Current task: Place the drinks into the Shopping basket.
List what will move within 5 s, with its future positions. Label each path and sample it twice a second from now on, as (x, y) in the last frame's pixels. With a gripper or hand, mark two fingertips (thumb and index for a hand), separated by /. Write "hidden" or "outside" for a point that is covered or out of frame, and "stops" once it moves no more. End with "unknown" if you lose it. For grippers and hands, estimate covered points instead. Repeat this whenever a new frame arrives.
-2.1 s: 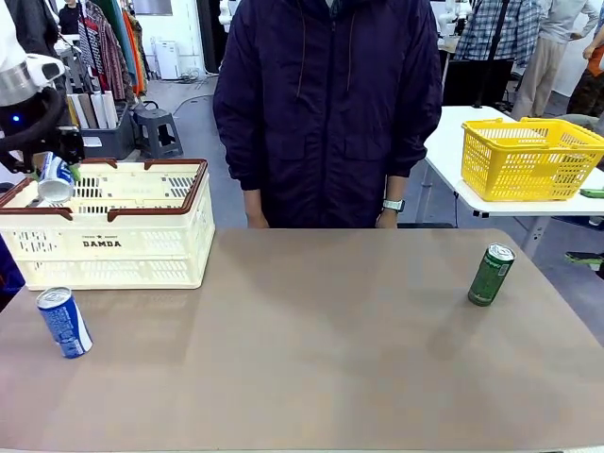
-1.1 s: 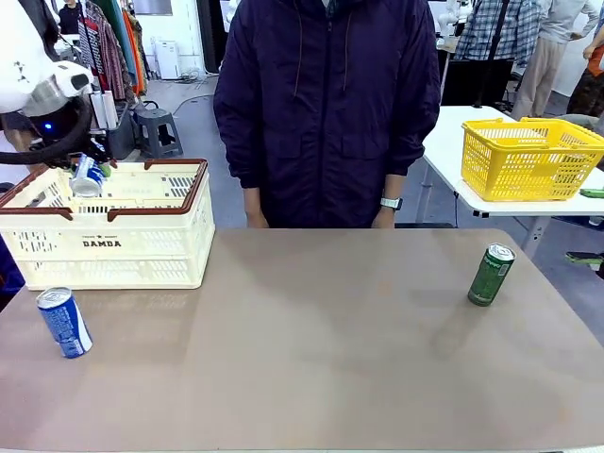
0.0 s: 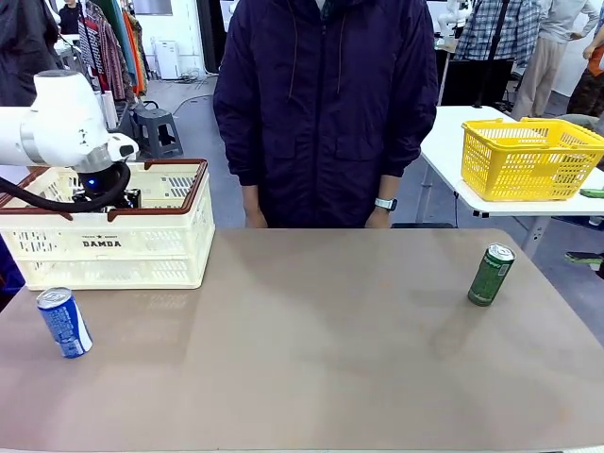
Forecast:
robot's left gripper: (131, 229)/(109, 228) (135, 222)/(100, 222) (134, 216)/(97, 217) (120, 140)/(85, 161) outside outside outside outside outside (42, 290)/outside (37, 293)/outside

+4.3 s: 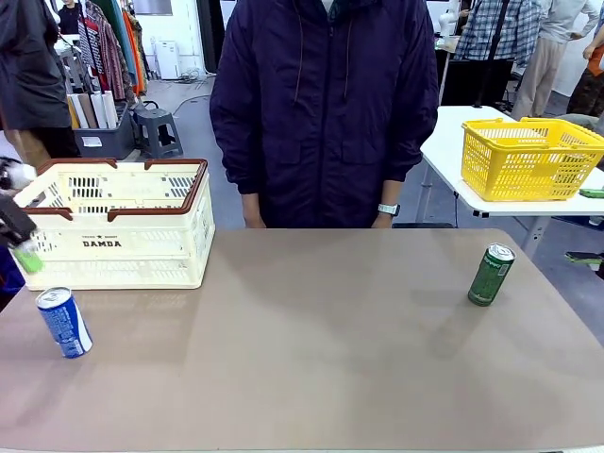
blue drink can: (64, 323) (64, 323) (64, 323) (64, 323) (64, 323) (64, 323) (62, 316) (42, 257) (23, 211) (27, 197) (84, 173)
hand on the right: (370, 241)/(375, 253) (368, 240)/(373, 253) (366, 239)/(371, 252) (364, 239)/(369, 252) (365, 239)/(369, 252) (365, 239)/(369, 252) (364, 239)/(369, 252) (364, 239)/(369, 252) (364, 238)/(368, 251) (366, 230)/(372, 243) (362, 230)/(369, 243)
robot's left gripper: (32, 268)/outside (41, 293)/outside (51, 288)/(2, 290) (70, 301)/(21, 303) (79, 320)/(31, 321) (82, 319)/(45, 320) (80, 319)/(51, 319) (63, 257)/(31, 260) (32, 192)/outside (42, 192)/(7, 198) (105, 161)/(78, 165)

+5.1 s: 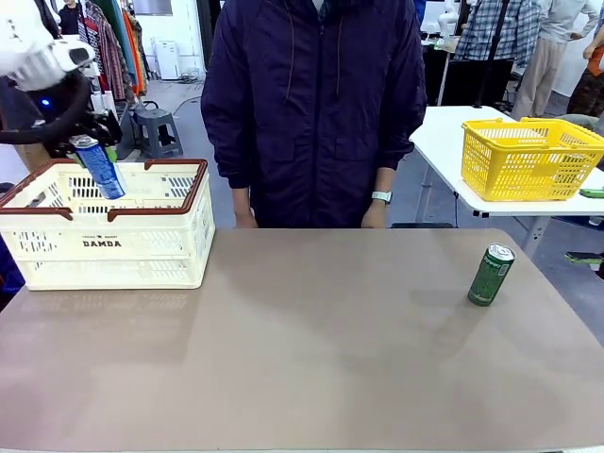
blue drink can: (98, 168) (115, 212) (127, 243) stops
green and white Chilsung can: hidden hidden hidden hidden hidden (521, 104) (434, 126) (343, 150) (332, 152) (338, 171) (357, 215)
hand on the left: (259, 236)/(252, 247) (269, 237)/(263, 250) (277, 237)/(271, 250) (286, 234)/(279, 246) (302, 231)/(297, 243) (332, 210)/(333, 221) (341, 176)/(346, 189) (334, 150)/(341, 168) (323, 149)/(334, 173) (292, 201)/(288, 216) (270, 227)/(261, 238)
hand on the right: (361, 230)/(368, 243) (487, 157)/(499, 159) (565, 128)/(585, 124) (562, 158)/(579, 160) (547, 149)/(563, 151) (520, 113)/(547, 115) (425, 118)/(445, 123) (340, 140)/(344, 151) (337, 147)/(332, 164) (332, 164)/(338, 185) (346, 206)/(358, 229)
robot's left gripper: (115, 162)/(89, 166) (131, 198)/(108, 200) (143, 238)/(121, 240) (146, 229)/(114, 231) (135, 199)/(96, 202) (79, 102)/(33, 124) outside outside outside stops
robot's right gripper: (566, 256)/(578, 197) (566, 256)/(578, 197) (566, 256)/(578, 197) (566, 256)/(578, 197) (566, 256)/(578, 197) (566, 256)/(578, 197) (566, 256)/(578, 197) (566, 256)/(578, 197) (566, 256)/(578, 197) (566, 256)/(578, 197) (535, 253)/(511, 210)

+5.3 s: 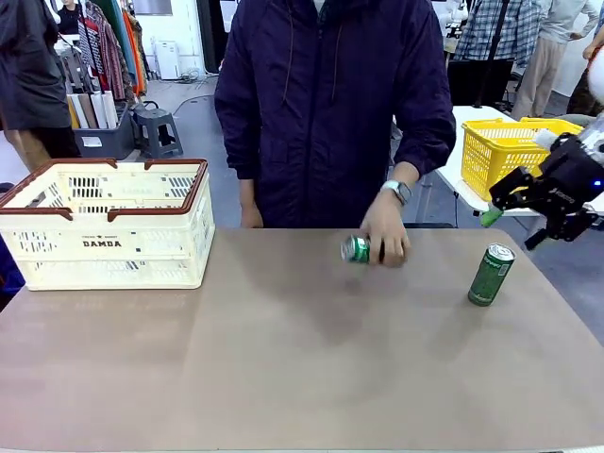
green and white Chilsung can: (372, 250) (379, 341) (382, 378) (382, 378) (384, 382) (388, 388) (386, 386) (383, 378) stops
hand on the left: (262, 227)/(257, 239) (262, 225)/(257, 231) (261, 224)/(256, 228) (259, 224)/(255, 228) (259, 224)/(254, 228) (259, 224)/(254, 228) (259, 224)/(254, 228) (259, 224)/(254, 228) (259, 224)/(254, 228) (253, 225)/(247, 231) (246, 228)/(239, 236)
hand on the right: (362, 240)/(374, 264) (371, 325)/(384, 361) (368, 360)/(388, 404) (359, 361)/(387, 411) (354, 364)/(388, 416) (357, 367)/(391, 418) (367, 367)/(394, 415) (361, 366)/(398, 415) (355, 368)/(402, 417) (350, 275)/(379, 294) (347, 247)/(367, 259)
robot's right gripper: (527, 250)/(485, 228) (597, 223)/(546, 222) outside outside (578, 227)/(541, 198) outside outside outside/(601, 196) (583, 230)/(547, 201) outside outside

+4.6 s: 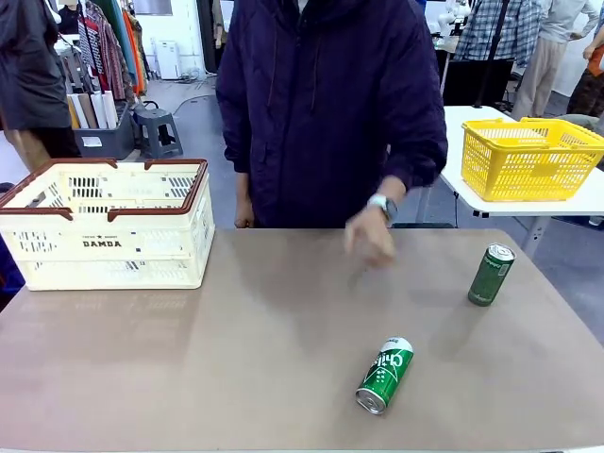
dark green drink can: (492, 275) (492, 275) (492, 275) (492, 275) (492, 275) (492, 275) (492, 275) (490, 275) (490, 276) (518, 230) (540, 197)
hand on the left: (252, 226)/(245, 232) (244, 229)/(238, 238) (236, 232)/(230, 243) (232, 235)/(226, 248) (244, 236)/(238, 249) (252, 235)/(246, 249) (256, 236)/(250, 249) stops
hand on the right: (348, 252)/(374, 263) (347, 246)/(365, 258) (346, 241)/(357, 253) (346, 236)/(351, 249) (352, 235)/(358, 249) (358, 235)/(364, 250) (364, 238)/(369, 251) stops
robot's right gripper: outside outside (550, 232)/(505, 217) (539, 225)/(493, 221) (540, 232)/(494, 229) (528, 255)/(485, 253) (517, 268)/(476, 267) (503, 267)/(475, 267) (502, 268)/(478, 268) (516, 228)/(490, 226) (560, 187)/(529, 184)

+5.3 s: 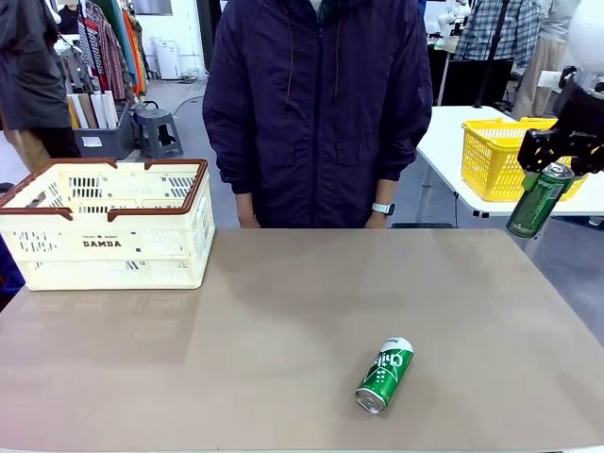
dark green drink can: (540, 200) (455, 199) (290, 247) (231, 310) (229, 318) (228, 325) stops
hand on the left: (261, 237)/(254, 250) (261, 237)/(254, 250) (261, 237)/(255, 250) outside outside outside outside outside (275, 237)/(268, 250) (286, 236)/(280, 249) (290, 234)/(283, 247)
hand on the right: (364, 239)/(369, 252) (364, 239)/(369, 252) (362, 225)/(367, 238) (352, 168)/(360, 184) outside outside outside outside (380, 238)/(385, 251) (386, 237)/(391, 251) (391, 237)/(395, 250)
robot's right gripper: (555, 193)/(524, 189) (459, 182)/(431, 176) (303, 234)/(272, 233) (239, 307)/(207, 312) (241, 321)/(210, 327) (243, 318)/(204, 324) (251, 267)/(197, 270) (400, 205)/(357, 181) (577, 233)/(562, 181) outside outside

